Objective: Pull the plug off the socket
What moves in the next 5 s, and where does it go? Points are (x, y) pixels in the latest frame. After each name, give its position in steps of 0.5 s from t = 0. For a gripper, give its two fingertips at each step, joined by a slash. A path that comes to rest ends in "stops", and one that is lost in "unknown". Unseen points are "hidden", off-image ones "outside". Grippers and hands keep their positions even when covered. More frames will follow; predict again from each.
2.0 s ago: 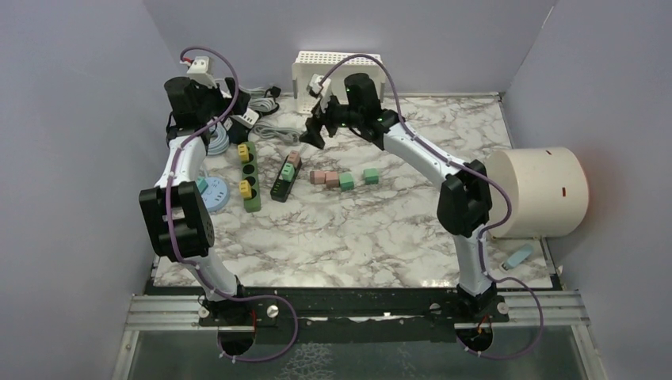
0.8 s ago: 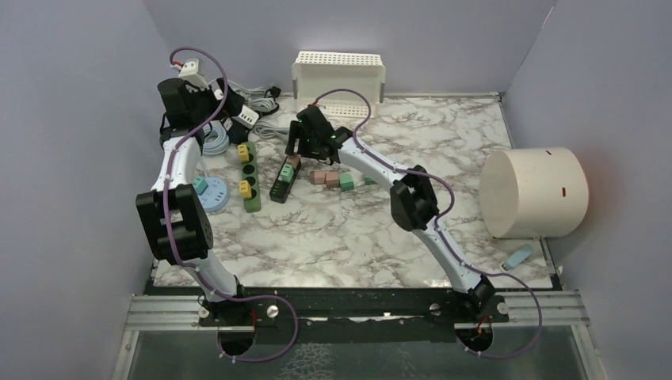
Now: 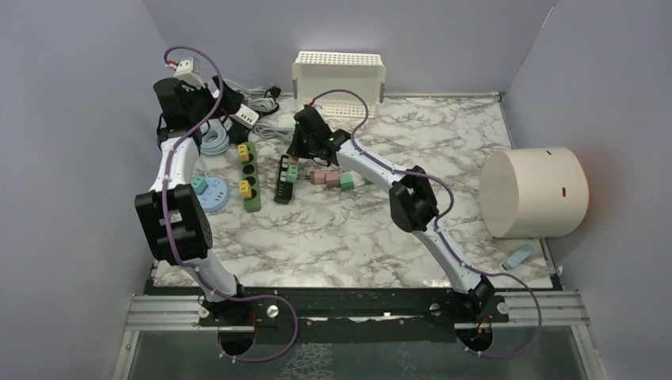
black power strip: (285, 180) (283, 168) (283, 152) (283, 145) (282, 144) (280, 142) (279, 142) (279, 143) (273, 138) (258, 124) (252, 121)
pink plug: (294, 160) (295, 149) (297, 133) (296, 127) (295, 126) (294, 125) (293, 125) hidden hidden (294, 148) (298, 167)
green plug: (292, 173) (294, 164) (296, 147) (296, 142) (295, 143) (294, 141) (294, 141) (295, 144) (287, 138) (270, 123) (265, 119)
robot's left gripper: (218, 99)/(242, 95) (257, 137)/(279, 132) (268, 152)/(286, 147) (285, 162)/(300, 160) (288, 166)/(294, 165) (288, 163)/(294, 162) (287, 163)/(293, 162) (285, 165)/(291, 164) (265, 166)/(272, 163) (263, 147)/(270, 144) (259, 142)/(266, 139)
robot's right gripper: (290, 154)/(295, 155) (292, 147)/(298, 148) (293, 120)/(298, 122) (293, 118)/(298, 120) (287, 116)/(299, 120) (282, 113)/(297, 117) (286, 130)/(294, 132) (289, 132)/(296, 134) (300, 125)/(307, 127) (292, 155)/(295, 151) (296, 180)/(297, 173)

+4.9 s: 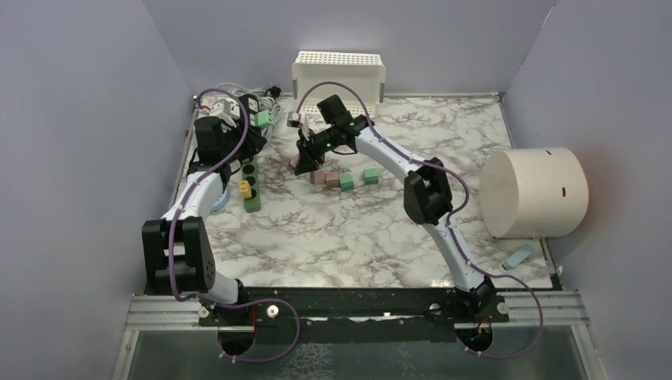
black power strip: (252, 121) (254, 121) (255, 121) (263, 123) (270, 123) (278, 122) (286, 119) (264, 118) (251, 113) (248, 98) (245, 94)
pink plug: (296, 163) (309, 188) stops
green plug: (265, 119) (267, 119) (269, 119) (277, 123) (283, 125) (291, 126) (305, 123) (306, 116) (335, 137) (374, 167) (391, 180)
white power strip: (237, 110) (237, 110) (237, 110) (239, 110) (241, 111) (243, 111) (246, 109) (244, 109) (243, 112) (248, 117) (250, 119)
grey cable bundle: (272, 124) (273, 124) (274, 124) hidden hidden hidden hidden (315, 129) (296, 119) (291, 113) (291, 111)
robot's left gripper: (258, 142)/(265, 139) (260, 142)/(267, 139) (263, 141)/(270, 139) (271, 144)/(278, 142) (277, 146)/(284, 144) (275, 145)/(282, 144) (290, 137)/(297, 136) (269, 134)/(277, 131) (254, 126)/(263, 123) (243, 105)/(251, 102) (230, 96)/(252, 88)
robot's right gripper: (295, 174)/(296, 168) (295, 188)/(296, 180) (292, 152)/(304, 134) (277, 123)/(291, 122) (278, 121)/(285, 122) (286, 120)/(289, 121) (308, 115)/(313, 116) (307, 111)/(310, 111) (349, 140)/(353, 140) (389, 172)/(395, 174) (388, 171)/(396, 173)

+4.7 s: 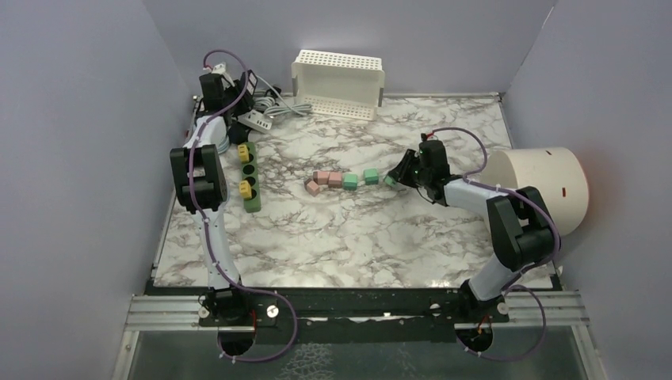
green power strip: (250, 177) (250, 177) (251, 177) (253, 176) (252, 176) (260, 182) (274, 190) (277, 194) (276, 195) (272, 189) (271, 184)
yellow plug: (244, 152) (244, 152) (244, 153) (245, 154) (245, 154) (253, 159) (267, 167) (270, 171) (268, 172) (261, 164) (258, 161)
yellow plug: (246, 189) (246, 189) (247, 188) (249, 187) (248, 188) (256, 193) (270, 203) (273, 206) (273, 208) (269, 202) (268, 199)
white power strip: (250, 119) (251, 119) (251, 119) (251, 118) (251, 118) (257, 121) (267, 128) stops
grey cable bundle: (289, 110) (292, 112) (294, 112) (294, 112) (294, 112) (297, 113) (302, 115) stops
robot's left gripper: (243, 104)/(251, 101) (223, 92)/(247, 85) (241, 145)/(263, 139) (238, 145)/(262, 140) (230, 149)/(252, 144) (246, 152)/(253, 150) (273, 164)/(279, 162) (269, 170)/(276, 168) (269, 171)/(275, 168) (258, 159)/(265, 157) (254, 152)/(261, 150)
robot's right gripper: (391, 173)/(397, 175) (385, 172)/(400, 177) (388, 169)/(407, 175) (390, 163)/(410, 168) (390, 163)/(410, 168) (388, 161)/(409, 164) (314, 167)/(332, 157) (276, 184)/(280, 180) (270, 200)/(270, 200) (265, 191)/(265, 191) (262, 188)/(262, 188)

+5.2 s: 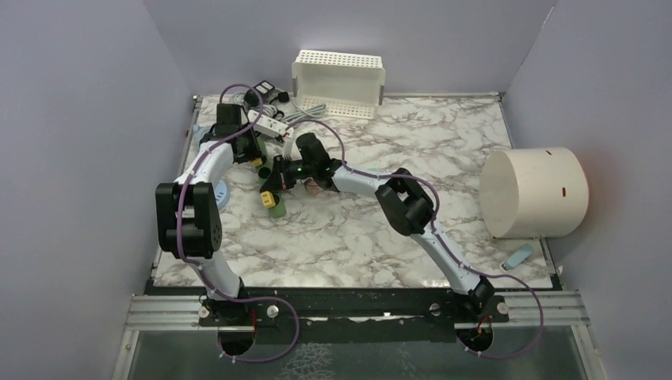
yellow plug: (257, 161) (256, 164) hidden hidden hidden (345, 216) (348, 226) stops
robot's left gripper: (254, 157)/(261, 155) (253, 158)/(259, 156) (246, 135)/(253, 133) (263, 124)/(270, 125) (331, 204)/(335, 205) (350, 205)/(356, 205) (327, 183)/(345, 182) (259, 170)/(281, 164) (253, 173)/(275, 168) (257, 181)/(273, 178) (262, 180)/(273, 178)
robot's right gripper: (264, 192)/(264, 192) (259, 196)/(259, 196) (264, 198)/(264, 198) (293, 148)/(298, 151) (370, 129)/(376, 134) (368, 144)/(378, 150) (368, 143)/(381, 145) (281, 169)/(296, 157) (268, 194)/(281, 182) (259, 204)/(271, 190) (259, 211)/(271, 199)

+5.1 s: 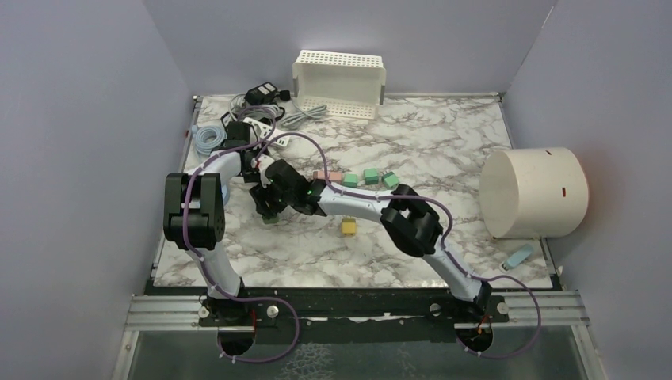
green power strip: (264, 188) (264, 188) hidden (270, 182) (269, 176) stops
yellow plug: hidden hidden hidden (314, 190) (359, 205) (361, 203) (364, 202) (364, 202) (364, 202) (364, 202) hidden
round blue socket: (211, 194) (211, 194) (211, 194) (211, 194) hidden hidden (211, 194) (211, 194) (211, 194) (244, 192) (245, 199)
teal plug: hidden hidden hidden hidden hidden hidden hidden (198, 186) (198, 186) (233, 190) (235, 195)
robot's left gripper: (262, 180)/(273, 178) (261, 179)/(272, 175) (264, 178)/(275, 173) (263, 177)/(274, 173) (260, 170)/(273, 165) (236, 152)/(263, 143) (193, 202)/(218, 183) (183, 183)/(203, 166) (192, 184)/(209, 170) (224, 184)/(237, 175) (225, 188)/(240, 178)
robot's right gripper: (258, 210)/(271, 198) (267, 202)/(274, 198) (263, 211)/(269, 204) (317, 192)/(322, 188) (356, 216)/(361, 214) (352, 218)/(368, 215) (323, 176)/(341, 166) (251, 186)/(257, 170) (254, 197)/(261, 183) (259, 199)/(265, 184) (253, 197)/(258, 184)

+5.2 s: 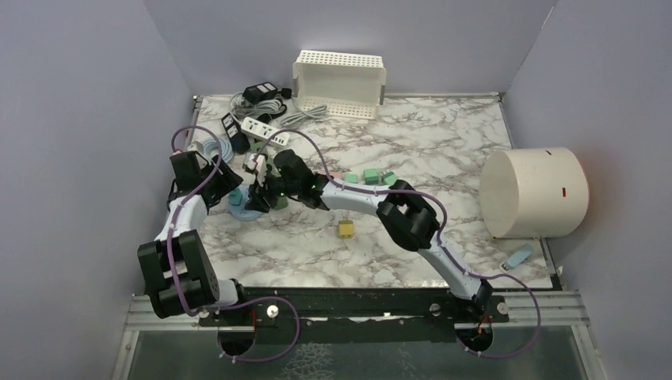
green power strip: (269, 175) (269, 175) (269, 175) (269, 175) (269, 175) (269, 175) (269, 175) (269, 175) (266, 172) (260, 163) (258, 160)
round blue socket: (246, 203) (246, 200) (246, 195) (243, 194) (242, 195) (243, 193) (247, 192) (249, 195) (249, 196) (244, 198) (226, 199)
teal plug: (236, 197) (245, 194) (247, 188) (246, 187) (245, 187) (245, 187) hidden hidden hidden hidden hidden
robot's left gripper: (227, 188)/(242, 178) (232, 199)/(244, 191) (234, 190)/(240, 187) (230, 186)/(237, 183) (228, 189)/(235, 186) (231, 189)/(239, 186) (231, 170)/(238, 168) (207, 142)/(214, 139) (213, 150)/(221, 147) (215, 151)/(222, 148) (222, 149)/(229, 146)
robot's right gripper: (246, 207)/(249, 198) (246, 205)/(247, 203) (247, 201)/(247, 199) (242, 199)/(243, 198) (242, 201)/(242, 200) (242, 204)/(242, 202) (244, 201)/(245, 199) (257, 212)/(259, 207) (293, 226)/(296, 221) (265, 203)/(268, 198) (260, 208)/(263, 201)

